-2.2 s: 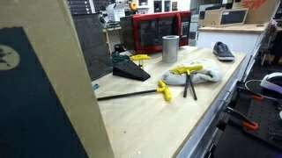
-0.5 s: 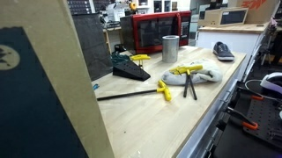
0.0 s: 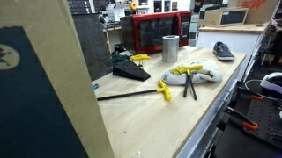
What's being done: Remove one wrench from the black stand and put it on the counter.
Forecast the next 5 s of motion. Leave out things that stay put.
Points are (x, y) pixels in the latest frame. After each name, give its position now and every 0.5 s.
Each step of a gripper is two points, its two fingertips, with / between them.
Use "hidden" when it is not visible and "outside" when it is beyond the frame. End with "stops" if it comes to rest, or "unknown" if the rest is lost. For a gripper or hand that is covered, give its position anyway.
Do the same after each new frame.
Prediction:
gripper: (198, 8)/(196, 12) (185, 14)/(185, 18) (184, 15)/(184, 19) (170, 25)/(172, 30) (158, 34)/(159, 39) (152, 38)/(153, 44) (147, 44)/(149, 50) (140, 51)/(141, 58) (137, 50)/(138, 56) (136, 55)/(137, 60) (136, 57)/(136, 58)

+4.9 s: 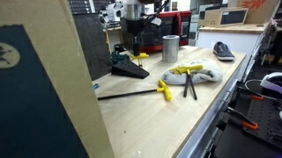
yellow T-handle hex wrench: (138, 61) (138, 61) (139, 57) (142, 58) (145, 62) (148, 62) (149, 63) (150, 62) (152, 62) (150, 59) (142, 53)
thin yellow T-handle hex wrench: (141, 60) (141, 60) (141, 55) (145, 57) (149, 61) (151, 62) (153, 62) stops
black wedge-shaped wrench stand: (129, 69) (129, 70) (130, 68) (132, 69) (134, 71) (137, 71) (140, 72) stops
gripper: (136, 57)/(137, 59) (136, 57)/(136, 58) (136, 54)/(136, 55) (138, 51)/(138, 52) (144, 57)/(144, 58) (146, 57)/(148, 60) (147, 57)/(149, 60) (148, 59)/(149, 60) (150, 59)/(151, 60) (149, 56)/(149, 56) (139, 50)/(140, 51)

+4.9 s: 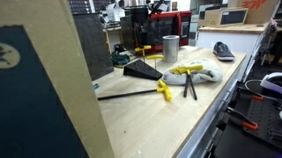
yellow T-handle hex wrench: (143, 53) (139, 46) (141, 38) (142, 34) (165, 42) (185, 50) (196, 56) (185, 69) stops
gripper: (140, 50)/(142, 51) (137, 44)/(138, 45) (137, 30)/(138, 31) (140, 31)/(141, 30) (162, 39)/(164, 37) (182, 47)/(183, 45) (192, 53)/(194, 51) (189, 55)/(190, 52) (181, 47)/(182, 48) (170, 39)/(172, 44) (161, 39)/(162, 45)

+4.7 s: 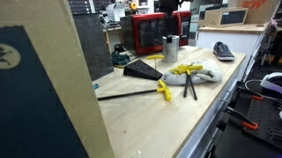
thin yellow T-handle hex wrench: (155, 61) (155, 61) (155, 61) (155, 61) (155, 61) (155, 61) (157, 61) (156, 61) (156, 62) (154, 63) (150, 63)
black wedge-shaped wrench stand: (141, 70) (141, 70) (141, 70) (141, 70) (141, 70) (141, 70) (141, 71) (141, 72) (140, 73) (138, 74) (133, 75)
gripper: (166, 37)/(169, 43) (159, 41)/(159, 47) (157, 48)/(152, 54) (152, 56)/(149, 58) (150, 60)/(150, 61) (144, 64)/(144, 64) (139, 62)/(139, 62) (143, 66)/(143, 66) (149, 69)/(149, 69) (151, 70)/(151, 70) (143, 71)/(143, 71)

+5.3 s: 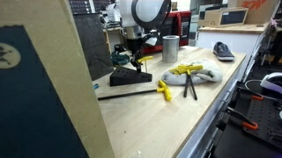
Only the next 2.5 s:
gripper: (139, 72)/(139, 72) (137, 57)/(135, 60) (136, 45)/(134, 50) (142, 40)/(144, 43) (146, 35)/(150, 37) (157, 25)/(159, 27)

